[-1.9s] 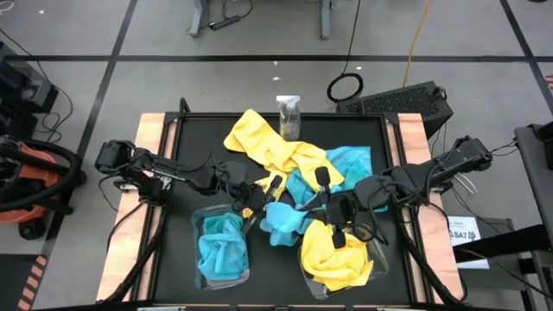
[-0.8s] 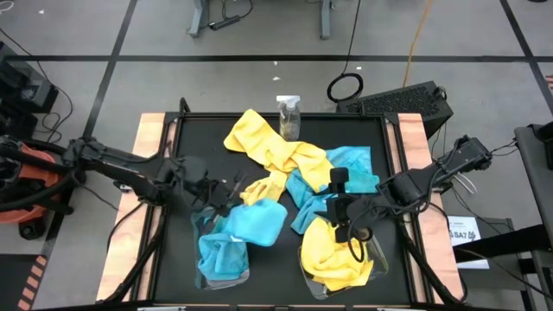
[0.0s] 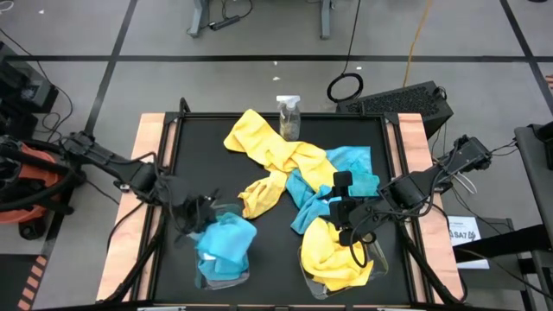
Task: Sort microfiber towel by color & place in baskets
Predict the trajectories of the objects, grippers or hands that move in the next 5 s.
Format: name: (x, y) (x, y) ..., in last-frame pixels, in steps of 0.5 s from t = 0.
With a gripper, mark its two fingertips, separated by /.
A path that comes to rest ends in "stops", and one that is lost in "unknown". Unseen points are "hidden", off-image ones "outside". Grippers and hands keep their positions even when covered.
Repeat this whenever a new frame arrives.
robot's left gripper: (225, 238)/(224, 239) (222, 234)/(222, 235) (213, 225)/(212, 226) (220, 231)/(220, 232) (223, 226)/(220, 231) (225, 221)/(218, 233) (215, 214)/(208, 227) (221, 215)/(215, 230) (235, 237)/(228, 250) stops
robot's right gripper: (319, 215)/(318, 200) (319, 216)/(317, 200) (318, 216)/(317, 200) (308, 227)/(305, 212) (267, 254)/(261, 240) (252, 251)/(247, 237) (252, 250)/(247, 237) (254, 253)/(249, 239) (264, 249)/(259, 235) (285, 236)/(282, 221) (281, 223)/(278, 209)

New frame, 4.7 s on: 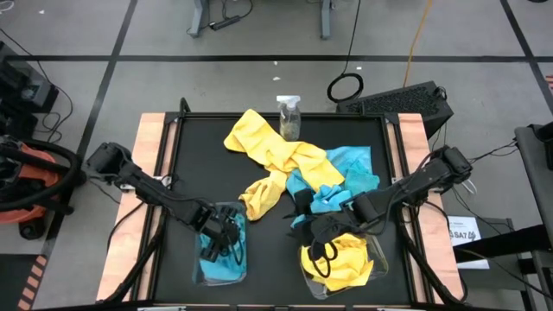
yellow microfiber towel: (264, 193) (264, 193) (264, 193) (270, 198) (280, 208) (298, 221) (322, 238) (346, 254) (341, 254) (335, 253) (333, 251)
robot's left gripper: (232, 236)/(227, 248) (234, 238)/(228, 250) (233, 237)/(227, 250) (232, 236)/(226, 249) (232, 236)/(226, 249) (232, 235)/(226, 248) (229, 236)/(223, 249) (229, 236)/(223, 249) (238, 234)/(230, 254) (256, 212)/(250, 235) (270, 202)/(265, 225)
robot's right gripper: (287, 232)/(283, 218) (275, 218)/(272, 205) (269, 201)/(267, 190) (269, 196)/(269, 195) (275, 189)/(275, 189) (304, 203)/(304, 203) (337, 228)/(337, 228) (357, 242)/(357, 242) (348, 262)/(348, 262) (339, 270)/(339, 270) (334, 267)/(334, 267)

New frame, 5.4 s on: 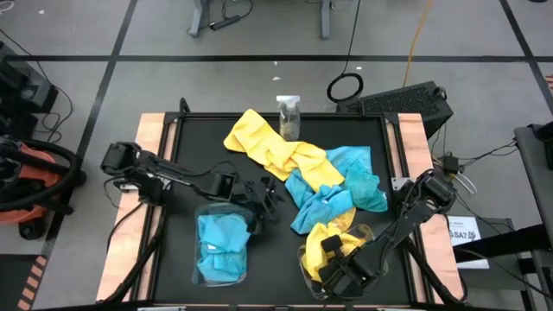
blue microfiber towel: (321, 207) (321, 207) (321, 207) (321, 207) (321, 206) (312, 202) (303, 198) (261, 193) (246, 199) (226, 209) (219, 222)
robot's left gripper: (284, 203)/(278, 223) (293, 205)/(286, 224) (299, 210)/(293, 229) (300, 216)/(296, 229) (301, 217)/(297, 228) (299, 218)/(299, 219) (289, 191)/(289, 191) (262, 177)/(262, 177) (233, 179)/(233, 179) (210, 193)/(210, 193) (197, 204)/(197, 204)
robot's right gripper: (333, 267)/(333, 267) (333, 270)/(330, 262) (332, 271)/(329, 257) (336, 271)/(333, 256) (352, 264)/(351, 249) (354, 262)/(352, 247) (351, 258)/(350, 243) (348, 251)/(348, 236) (347, 248)/(347, 233) stops

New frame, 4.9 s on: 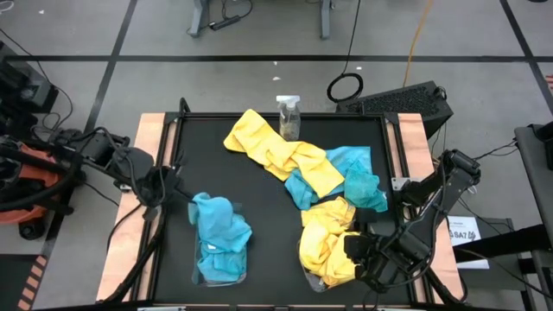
blue microfiber towel: (219, 221) (219, 225) (220, 229) (221, 230) (227, 231) (222, 231) stops
robot's left gripper: (198, 203)/(198, 203) (210, 218)/(210, 218) (221, 228)/(220, 229) (227, 230)/(227, 231) (232, 230)/(232, 231) (232, 225)/(227, 235) (228, 222)/(222, 233) (224, 210)/(219, 223) (232, 230)/(227, 243) (232, 230)/(229, 241) (232, 235)/(227, 246)
robot's right gripper: (345, 246)/(345, 231) (344, 244)/(344, 229) (343, 245)/(343, 230) (340, 244)/(341, 229) (339, 245)/(340, 230) (337, 241)/(337, 226) (332, 232)/(333, 218) (331, 229)/(331, 215) stops

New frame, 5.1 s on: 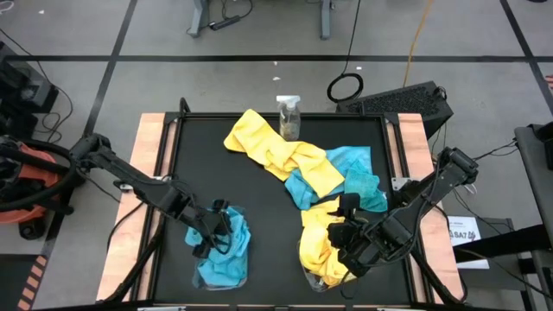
yellow microfiber towel: (310, 163) (310, 163) (310, 163) (310, 163) (309, 163) (308, 162) (303, 157) (308, 148) (319, 181) (329, 214) (333, 242)
robot's left gripper: (231, 234)/(227, 246) (232, 236)/(225, 249) (235, 242)/(228, 254) (239, 246)/(232, 258) (244, 250)/(237, 262) (245, 251)/(237, 263) (245, 251)/(237, 263) (245, 251)/(238, 263) (246, 250)/(238, 263) (248, 247)/(240, 260) (252, 239)/(246, 252)
robot's right gripper: (328, 228)/(328, 213) (320, 208)/(321, 195) (304, 190)/(305, 177) (297, 174)/(301, 162) (298, 166)/(303, 155) (298, 161)/(299, 159) (302, 151)/(302, 151) (323, 144)/(323, 144) (332, 179)/(332, 179) (347, 212)/(347, 212) (347, 240)/(347, 240)

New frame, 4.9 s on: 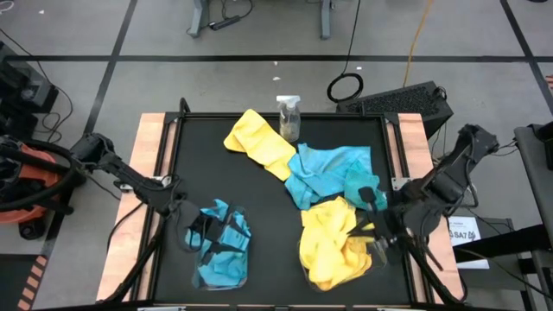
robot's left gripper: (251, 241)/(244, 254) (254, 235)/(248, 248) (254, 235)/(248, 248) (254, 235)/(248, 248) (254, 235)/(248, 248) (254, 235)/(248, 248) (254, 235)/(248, 248) (255, 233)/(249, 246) (257, 228)/(251, 241) stops
robot's right gripper: (348, 235)/(348, 235) (343, 241)/(343, 241) (336, 253)/(336, 253) (331, 256)/(331, 256) (330, 256)/(330, 256) (333, 258)/(331, 250) (337, 250)/(334, 239) (328, 224)/(327, 213) (316, 197)/(316, 187) (305, 188)/(305, 179) (303, 185)/(304, 173)

